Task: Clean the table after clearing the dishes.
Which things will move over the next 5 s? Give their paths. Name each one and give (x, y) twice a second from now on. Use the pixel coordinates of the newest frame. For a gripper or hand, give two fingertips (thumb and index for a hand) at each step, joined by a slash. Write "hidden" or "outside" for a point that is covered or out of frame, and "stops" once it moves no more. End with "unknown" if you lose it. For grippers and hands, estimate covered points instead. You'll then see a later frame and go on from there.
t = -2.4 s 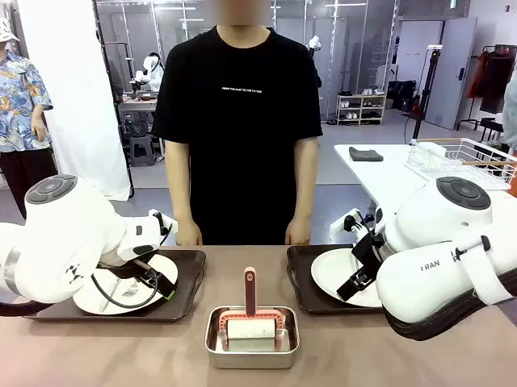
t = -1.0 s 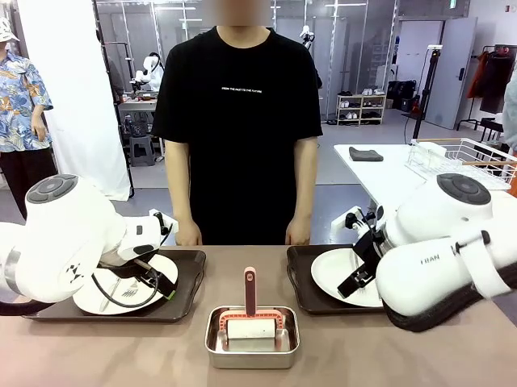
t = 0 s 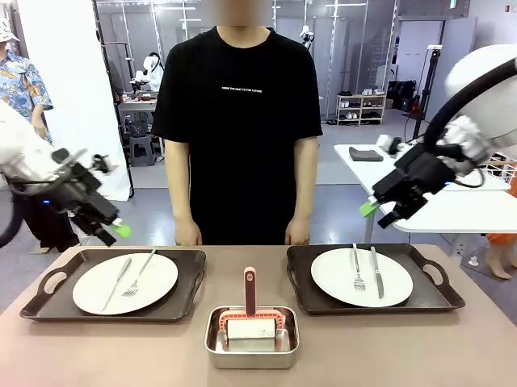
dark serving tray: (116, 285) (116, 285) (116, 285) (116, 285) (116, 285) (116, 285) (116, 285) (133, 272) (258, 223) (314, 200) (369, 176)
white plate: (125, 284) (125, 284) (125, 284) (125, 284) (125, 284) (125, 284) (125, 284) (140, 270) (259, 221) (311, 197) (362, 173)
silver fork: (139, 275) (139, 275) (139, 275) (139, 275) (139, 275) (139, 275) (139, 275) (153, 261) (263, 215) (312, 192) (361, 169)
silver table knife: (117, 283) (117, 283) (117, 283) (117, 283) (117, 283) (117, 283) (117, 283) (132, 270) (250, 222) (303, 197) (355, 173)
hand on the left: (200, 244)/(194, 249) (200, 244)/(194, 249) (200, 244)/(194, 249) (194, 244)/(189, 249) (182, 243)/(176, 248) (116, 240)/(109, 245) (86, 254)/(69, 256) (98, 243)/(85, 247) (194, 211)/(185, 220) (275, 200)/(265, 207) (357, 189)/(345, 194)
hand on the right: (288, 244)/(293, 249) (288, 244)/(293, 249) (285, 244)/(291, 249) (280, 244)/(286, 249) (274, 243)/(280, 249) (235, 239)/(243, 247) (201, 254)/(209, 261) (211, 242)/(217, 252) (287, 200)/(296, 205) (310, 182)/(317, 185) (334, 163)/(338, 166)
robot's left gripper: (131, 239)/(117, 244) (71, 229)/(63, 249) (32, 225)/(25, 251) outside outside stops
robot's right gripper: (378, 228)/(359, 217) (429, 220)/(421, 191) (473, 219)/(468, 186) (511, 230)/(511, 193) outside stops

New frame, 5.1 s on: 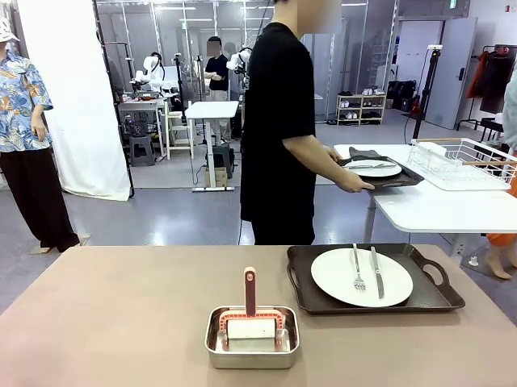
dark serving tray: (380, 172) (386, 174) (389, 175) stops
white plate: (372, 168) (380, 170) (385, 171) stops
silver fork: (371, 164) (378, 167) (382, 168) stops
silver table knife: (365, 168) (374, 169) (379, 169) (381, 169) (381, 169) (381, 169) (381, 169) (381, 169) (381, 169) (382, 168) (383, 162)
gray cloth: (366, 155) (366, 155) (366, 155) (366, 155) (366, 155) (366, 155) (365, 154) (368, 129) (370, 123) (371, 123) (369, 127)
hand on the left: (373, 187)/(361, 191) (381, 188)/(368, 192) (380, 188)/(369, 192) (370, 189)/(361, 194) (353, 193)/(346, 198) (341, 200)/(333, 205) (344, 201)/(334, 207) (365, 185)/(359, 192) (371, 173)/(366, 179) (373, 164)/(368, 170) (377, 156)/(372, 163)
hand on the right: (338, 160)/(343, 162) (345, 161)/(349, 164) (348, 159)/(350, 163) (351, 158)/(347, 162) outside (355, 151)/(362, 148) (358, 153)/(365, 150) (360, 124)/(364, 129) (359, 116)/(364, 123) (357, 116)/(364, 121) (355, 119)/(362, 124)
robot's left gripper: outside (9, 202)/(18, 227) (89, 202)/(101, 208) (144, 255)/(155, 237) (150, 262)/(161, 243) (166, 262)/(177, 240) (228, 257)/(237, 232) (241, 272)/(245, 246) (246, 287)/(249, 260) (254, 295)/(255, 268) (254, 301)/(255, 274)

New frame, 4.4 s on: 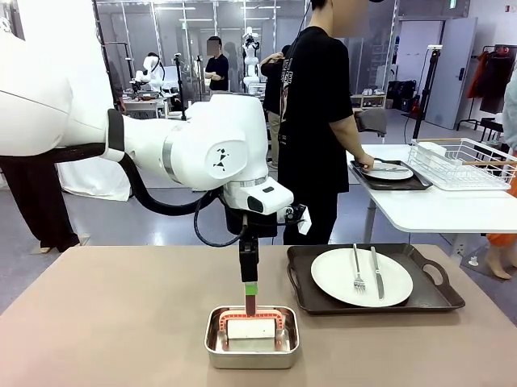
pink lint roller: (250, 314) (250, 314) (250, 314) (250, 314) (250, 314) (250, 314) (244, 295) (223, 266) (200, 250) (198, 250) (183, 249)
silver table knife: (381, 169) (383, 163) (384, 136) (385, 121) (386, 117) (387, 113) (388, 114) (387, 117) (409, 129) (425, 142) (432, 146)
gray cloth: (371, 122) (369, 126) (376, 121) (381, 117) (383, 115) (382, 113) (374, 117) (369, 122) (358, 125) hidden hidden
hand on the left: (372, 165)/(367, 171) (376, 158)/(371, 164) (373, 134)/(370, 142) (372, 122)/(370, 130) (373, 120)/(371, 128) (377, 116)/(375, 124) (388, 115)/(386, 123) (393, 117)/(391, 126) (416, 123)/(412, 132) (429, 135)/(425, 143) (408, 156)/(402, 164)
hand on the right: (358, 115)/(364, 121) (355, 118)/(362, 124) (362, 115)/(372, 119) (367, 113)/(378, 116) (369, 111)/(381, 113) (369, 110)/(381, 112) (363, 112)/(374, 115) (359, 115)/(369, 119) outside outside outside
robot's left gripper: (252, 294)/(254, 267) (255, 300)/(255, 272) (252, 304)/(252, 275) (253, 304)/(253, 284) (252, 297)/(252, 292) (252, 295)/(252, 293) (249, 289)/(249, 282) (223, 242)/(222, 237) (195, 228)/(191, 224) (198, 228)/(194, 225) (179, 228)/(173, 228)

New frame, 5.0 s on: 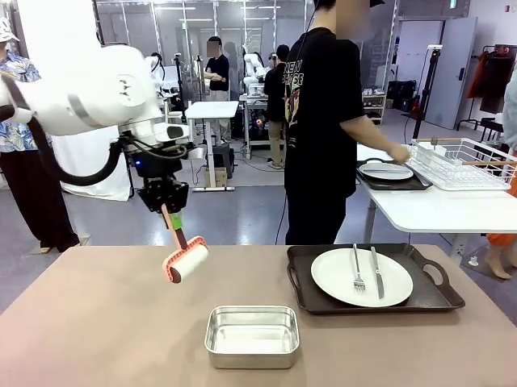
pink lint roller: (183, 249) (179, 257) (175, 259) (168, 269) (161, 280) (153, 285) (133, 285) (105, 284) (76, 284) (46, 283) (32, 270)
silver fork: (384, 169) (384, 169) (379, 149) (378, 137) (379, 131) (376, 127) (380, 122) (390, 119) (409, 124) (428, 130) (432, 137)
hand on the left: (408, 156)/(402, 164) (383, 164)/(377, 170) (381, 147)/(376, 154) (377, 135)/(373, 143) (371, 130)/(367, 139) (366, 127)/(363, 135) (377, 121)/(374, 130) (395, 118)/(391, 127) (413, 119)/(410, 127) (431, 120)/(428, 127) (435, 126)/(431, 134)
robot's left gripper: (179, 228)/(173, 228) (170, 238)/(163, 241) (166, 246)/(160, 249) (155, 254)/(150, 258) (146, 266)/(141, 270) (137, 272)/(132, 276) (116, 272)/(111, 277) (86, 272)/(81, 275) (56, 268)/(49, 270) (33, 267)/(24, 268) (26, 259)/(17, 259)

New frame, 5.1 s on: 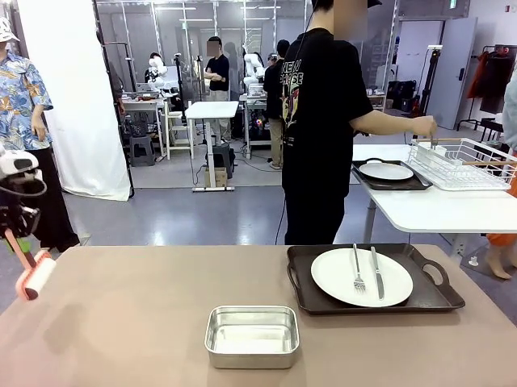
pink lint roller: (30, 267) (25, 239) (24, 244) (24, 244) (38, 237) (100, 244) (162, 252) (224, 259) (240, 274) (250, 286) (250, 295)
white plate: (386, 171) (386, 171) (386, 171) (388, 169) (385, 160) (385, 157) (384, 153) (383, 150) (385, 151) stops
gray cloth: (357, 127) (355, 135) (372, 155) (388, 150) (385, 153) (388, 157) (391, 161) (393, 165) (380, 156) (373, 150) (378, 152)
hand on the left: (435, 127)/(431, 135) (417, 131)/(411, 139) (381, 149)/(375, 156) (396, 144)/(393, 153) (394, 146)/(397, 153) (395, 149)/(399, 156) (395, 152)/(400, 160) (396, 156)/(402, 163) (386, 147)/(387, 153) (380, 140)/(380, 147) (386, 143)/(389, 150)
hand on the right: outside outside (356, 162)/(361, 169) (369, 161)/(362, 164) (362, 150)/(364, 159) (361, 147)/(364, 156) (360, 145)/(364, 153) (359, 142)/(364, 151) (360, 142)/(366, 152) (362, 142)/(369, 152) (364, 141)/(371, 151)
robot's left gripper: (23, 251)/(13, 251) (18, 222)/(9, 222) (17, 227)/(8, 227) (17, 227)/(8, 227) (25, 224)/(16, 223) (89, 193)/(83, 191) (152, 205)/(150, 200) (217, 240)/(218, 233) (245, 263)/(246, 256) (246, 263)/(248, 256) (246, 276)/(248, 269)

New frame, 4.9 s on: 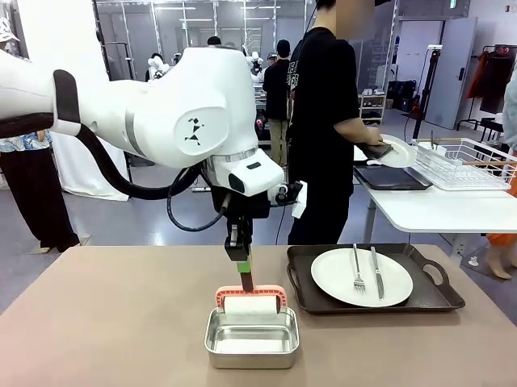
pink lint roller: (250, 291) (250, 313) stops
white plate: (390, 151) (382, 149) (391, 133) (388, 132) (386, 132) (398, 119) (422, 120) (449, 135) (475, 149) (478, 150) (481, 150)
gray cloth: (374, 149) (394, 164) (380, 145) (375, 140) (370, 135) (368, 136) (366, 140) (365, 143) (363, 145) (366, 152) (369, 157)
hand on the left: (381, 139)/(383, 145) (406, 159)/(412, 168) (395, 132)/(395, 145) (398, 132)/(395, 143) (400, 131)/(394, 140) (421, 108)/(414, 118) (447, 100)/(444, 109) (468, 112)/(471, 118) (490, 123)/(498, 127) (429, 167)/(429, 174) (363, 204)/(355, 213)
hand on the right: (365, 141)/(372, 151) (359, 140)/(365, 150) (367, 125)/(368, 135) (364, 124)/(368, 134) (362, 123)/(368, 134) (362, 130)/(369, 138) outside outside outside outside (356, 150)/(360, 148)
robot's left gripper: (246, 271)/(248, 263) (248, 294)/(249, 286) (249, 295)/(250, 288) (248, 298)/(249, 291) (249, 298)/(250, 291) (248, 300)/(250, 289) (246, 304)/(249, 286) (244, 292)/(248, 265) stops

